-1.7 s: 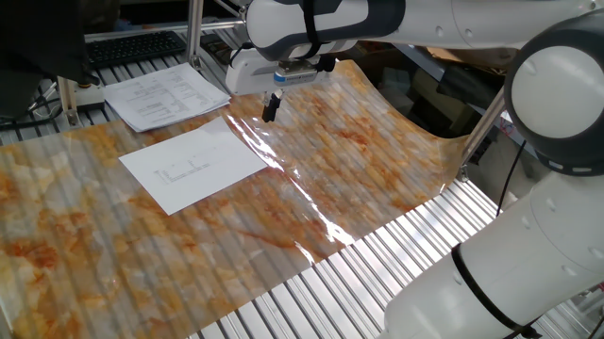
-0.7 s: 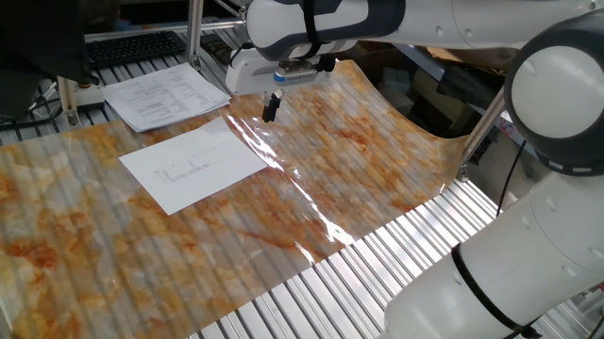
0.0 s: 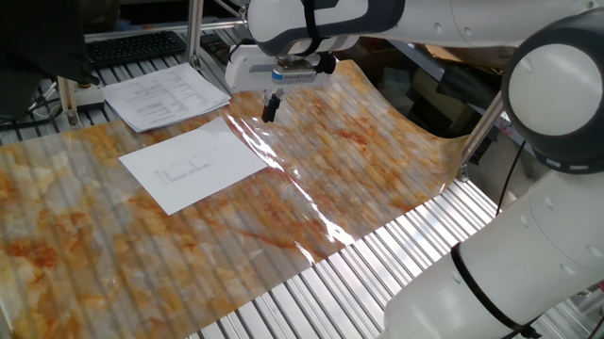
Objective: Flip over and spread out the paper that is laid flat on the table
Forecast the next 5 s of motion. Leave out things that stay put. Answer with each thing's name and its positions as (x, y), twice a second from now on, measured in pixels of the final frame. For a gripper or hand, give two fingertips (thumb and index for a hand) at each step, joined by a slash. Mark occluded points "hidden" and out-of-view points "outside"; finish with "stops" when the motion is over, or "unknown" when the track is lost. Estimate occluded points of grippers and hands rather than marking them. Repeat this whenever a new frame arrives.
white printed paper sheet: (193, 163) (193, 163) (193, 163) (193, 163) (239, 196) (267, 219) (270, 223) stops
human hand: outside outside outside (100, 201)/(119, 179) (177, 212)/(188, 197) (220, 223)/(227, 211) stops
gripper: (268, 120)/(268, 120) (265, 119)/(265, 119) (261, 112)/(261, 112) (253, 103)/(253, 103) (248, 98)/(248, 98) (247, 97)/(247, 97) (247, 98)/(247, 98) (247, 98)/(247, 98) (255, 105)/(255, 105) (263, 112)/(263, 112) (263, 116)/(263, 116)

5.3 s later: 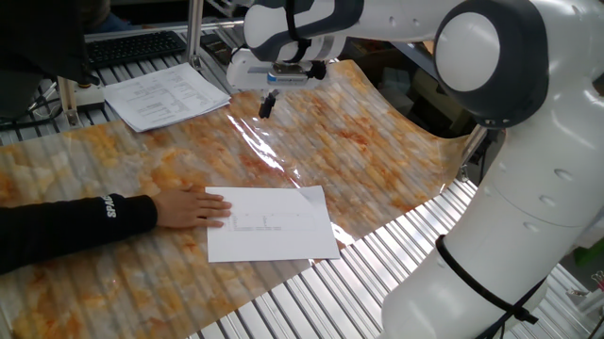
white printed paper sheet: (270, 223) (270, 223) (270, 223) (270, 223) (270, 223) (270, 223) (270, 223) (270, 223) (262, 201) (249, 172) (250, 178)
human hand: (223, 224)/(230, 214) (226, 231)/(235, 220) (229, 237)/(239, 226) (231, 242)/(243, 231) (218, 218)/(225, 203) (236, 221)/(243, 211) (225, 209)/(229, 200) (223, 205)/(221, 194) (224, 205)/(218, 193) (218, 200)/(216, 186) (204, 191)/(211, 176)
gripper: (264, 116)/(264, 116) (265, 116)/(265, 116) (266, 119)/(266, 119) (276, 133)/(276, 133) (286, 143)/(286, 143) (297, 149)/(297, 149) (303, 152)/(303, 152) (303, 153)/(303, 153) (300, 152)/(300, 152) (290, 147)/(290, 147) (282, 146)/(282, 146)

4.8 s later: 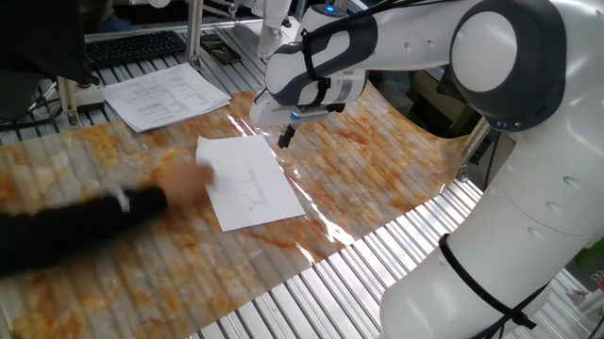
white printed paper sheet: (248, 181) (252, 174) (257, 167) stops
human hand: (208, 190)/(214, 175) (198, 193)/(206, 176) (188, 195)/(198, 178) outside outside outside outside outside outside outside outside
gripper: (282, 146)/(282, 146) (281, 145)/(281, 145) (281, 145)/(281, 145) (281, 145)/(281, 145) (281, 145)/(281, 145) (281, 145)/(281, 145) (279, 145)/(279, 145) (277, 146)/(277, 146) (255, 147)/(255, 147) (243, 148)/(243, 148) (229, 147)/(229, 147)

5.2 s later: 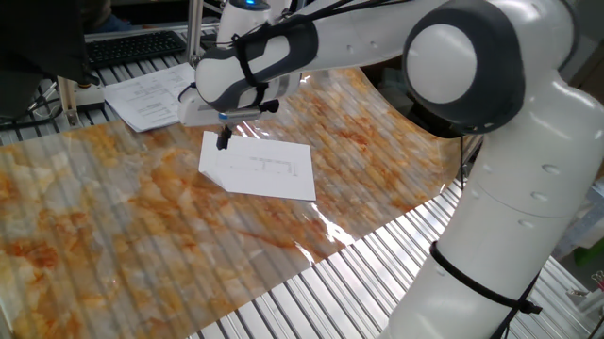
gripper: (222, 148)/(222, 148) (220, 146)/(220, 146) (219, 146)/(219, 146) (221, 146)/(221, 146) (220, 148)/(220, 148) (217, 152)/(217, 152) (206, 162)/(206, 162) (203, 169)/(203, 169) stops

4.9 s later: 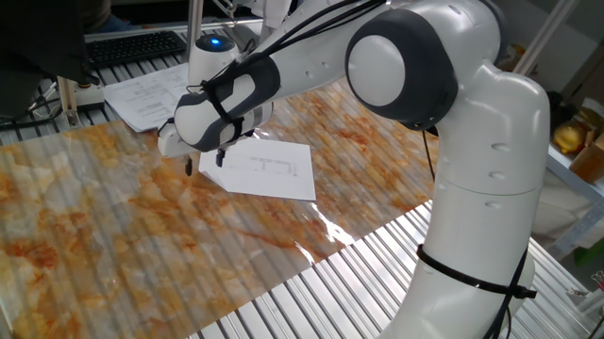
white printed paper sheet: (258, 166) (258, 166) (258, 166) (258, 166) (258, 166) (258, 166) (258, 166) (258, 166) (258, 166) (257, 173) (256, 178)
gripper: (204, 169)/(204, 169) (204, 169)/(204, 169) (220, 167)/(188, 177) (219, 168)/(188, 179) (219, 172)/(188, 183) (219, 173)/(189, 184) (219, 173)/(189, 184) (219, 173)/(189, 184) (219, 173)/(189, 184) (204, 178)/(204, 178) (201, 174)/(201, 174)

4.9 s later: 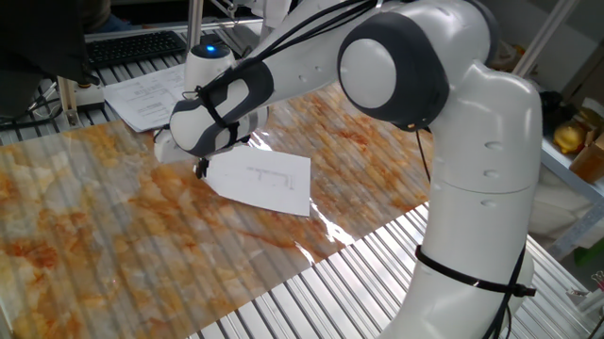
white printed paper sheet: (256, 177) (255, 181) (250, 186) (240, 186) (230, 186) (225, 180) (224, 182) (223, 181) (218, 168) (210, 146) (200, 132)
gripper: (201, 175)/(201, 175) (201, 168)/(201, 168) (197, 157)/(197, 157) (195, 145)/(195, 145) (193, 126)/(193, 126) (196, 114)/(196, 114) (194, 113)/(194, 113) (194, 113)/(194, 113) (196, 103)/(196, 103) (199, 79)/(199, 79) (194, 57)/(194, 57)

